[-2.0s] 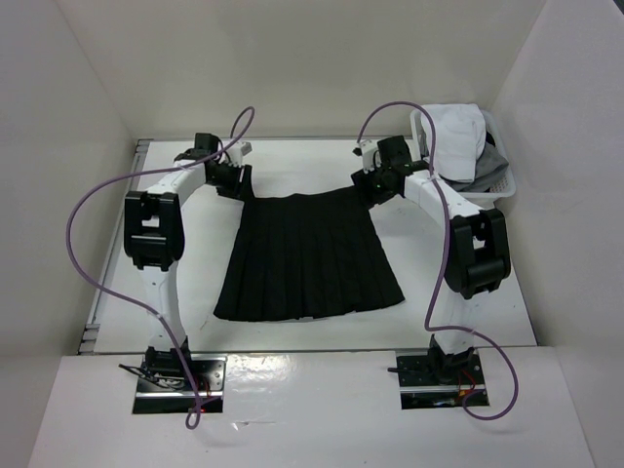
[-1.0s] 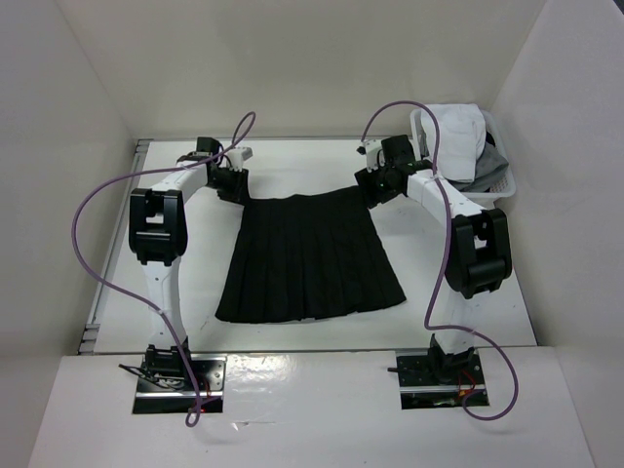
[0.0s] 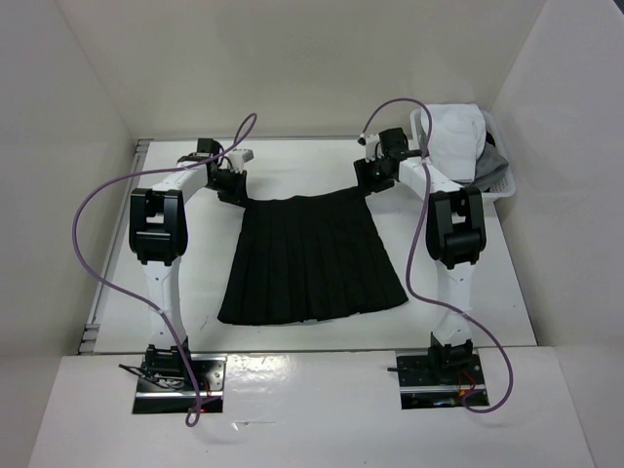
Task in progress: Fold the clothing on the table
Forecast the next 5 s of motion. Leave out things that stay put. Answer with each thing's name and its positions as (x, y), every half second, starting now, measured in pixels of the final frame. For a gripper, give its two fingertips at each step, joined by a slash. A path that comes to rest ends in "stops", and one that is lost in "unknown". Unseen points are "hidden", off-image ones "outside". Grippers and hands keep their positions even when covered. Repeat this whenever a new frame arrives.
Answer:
black pleated skirt: (310, 261) (312, 263) (312, 263) (309, 251) (305, 236) (301, 247) (291, 279) (285, 289) (276, 301) (271, 309) (270, 312)
robot's left gripper: (250, 207)/(250, 207) (252, 208)/(252, 208) (252, 209)/(252, 209) (254, 208)/(254, 208) (258, 169)/(258, 169) (251, 188)/(251, 188) (239, 207)/(239, 207) (230, 224)/(230, 224) (224, 243)/(224, 243) (212, 262)/(212, 262) (196, 264)/(200, 274)
robot's right gripper: (359, 194)/(372, 190) (355, 195)/(367, 191) (357, 192)/(361, 190) (358, 192)/(358, 192) (365, 173)/(365, 173) (363, 168)/(363, 168) (360, 216)/(360, 216) (353, 235)/(353, 235) (340, 266)/(340, 266) (330, 300)/(330, 300) (330, 313)/(329, 305)

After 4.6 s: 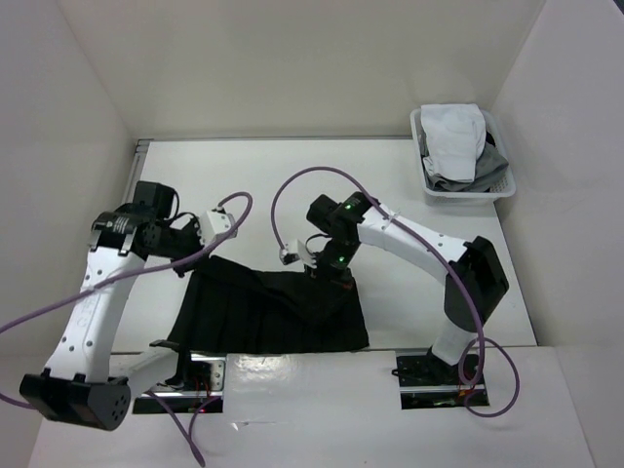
black pleated skirt: (270, 311) (269, 312) (269, 312) (269, 312) (269, 312) (285, 280) (304, 242) (306, 237) stops
robot's left gripper: (209, 264)/(209, 264) (193, 264)/(198, 275) (169, 238)/(198, 262) (139, 232)/(177, 231) (124, 248)/(158, 238) (124, 245)/(159, 236) (128, 246)/(162, 237) (131, 245)/(164, 238) (136, 240)/(167, 233) (130, 239)/(163, 234) (130, 243)/(163, 239)
robot's right gripper: (329, 305)/(329, 305) (330, 313)/(330, 305) (315, 304)/(319, 286) (270, 317)/(281, 292) (274, 321)/(290, 296) (281, 293)/(300, 272) (298, 237)/(317, 217) (311, 230)/(330, 209) (353, 266)/(370, 245) (357, 276)/(374, 257) (364, 267)/(383, 249)

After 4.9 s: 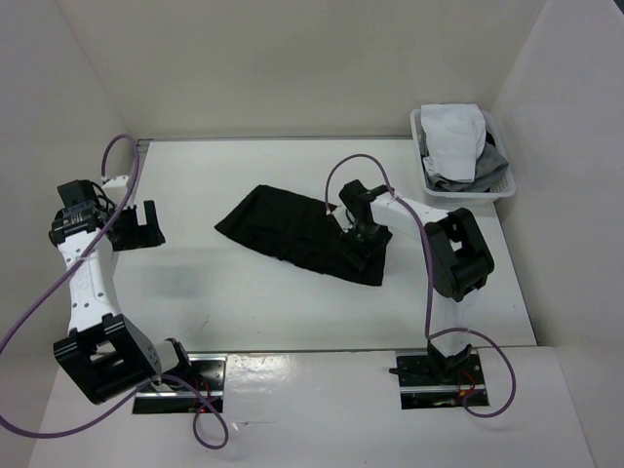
black pleated skirt: (305, 235) (302, 224) (303, 217) (303, 214) (303, 214) (303, 214) (303, 214) (304, 215) (301, 229) (295, 236) (292, 240)
robot's left gripper: (130, 243)/(163, 239) (130, 243)/(164, 239) (136, 242)/(169, 240) (168, 236)/(194, 236) (216, 188)/(234, 190) (227, 186)/(247, 190) (230, 195)/(249, 199) (246, 202)/(255, 205) (240, 229)/(240, 229) (227, 245)/(227, 245) (228, 245)/(228, 245)
robot's right gripper: (361, 271)/(380, 252) (371, 249)/(391, 229) (372, 224)/(392, 205) (365, 197)/(390, 178) (403, 228)/(431, 213) (413, 227)/(441, 215) (414, 227)/(442, 215) (413, 227)/(441, 215) (402, 233)/(429, 222) (375, 235)/(396, 228) (364, 235)/(383, 230)

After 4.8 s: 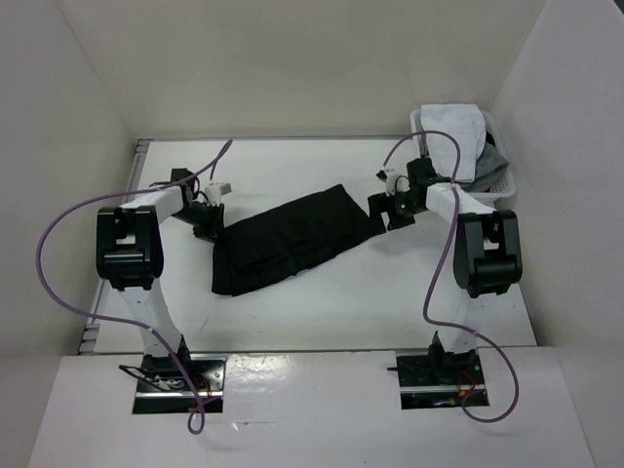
black pleated skirt: (292, 240) (292, 240) (294, 239) (295, 238) (295, 236) (288, 234) (279, 248) (273, 257) (270, 256) (271, 253) (271, 251)
robot's left gripper: (228, 245)/(228, 245) (230, 244)/(230, 244) (235, 243)/(235, 243) (238, 243)/(238, 243) (239, 242)/(239, 242) (245, 241)/(245, 241) (245, 241)/(245, 241) (245, 241)/(245, 241) (245, 241)/(245, 241) (237, 237)/(254, 237) (193, 233)/(217, 230)
robot's right gripper: (367, 235)/(386, 229) (361, 229)/(379, 223) (354, 229)/(372, 223) (355, 229)/(364, 226) (358, 225)/(358, 225) (322, 201)/(322, 201) (280, 228)/(280, 228) (254, 244)/(254, 244) (237, 269)/(243, 251) (248, 274)/(253, 249) (302, 244)/(313, 222)

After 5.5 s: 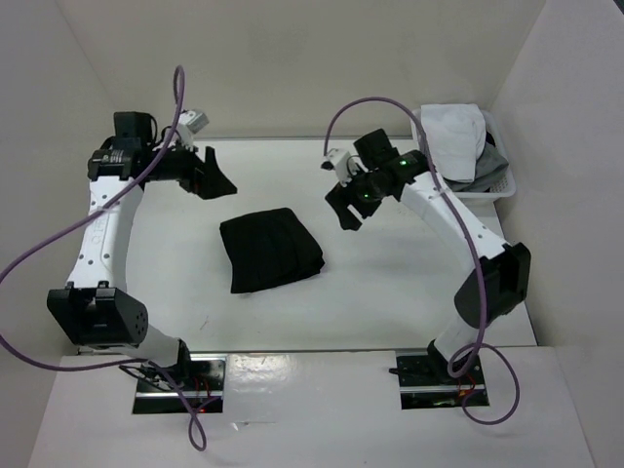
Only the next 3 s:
robot's left gripper: (217, 178)/(236, 189) (248, 224)/(258, 230) (246, 245)/(257, 249) (239, 251)/(252, 253) (189, 180)/(218, 197) (139, 241)/(176, 238) (122, 238)/(157, 230)
robot's right gripper: (342, 227)/(358, 208) (360, 233)/(378, 214) (361, 232)/(379, 214) (361, 237)/(379, 220) (415, 228)/(445, 216) (462, 224)/(501, 230) (469, 226)/(508, 235)

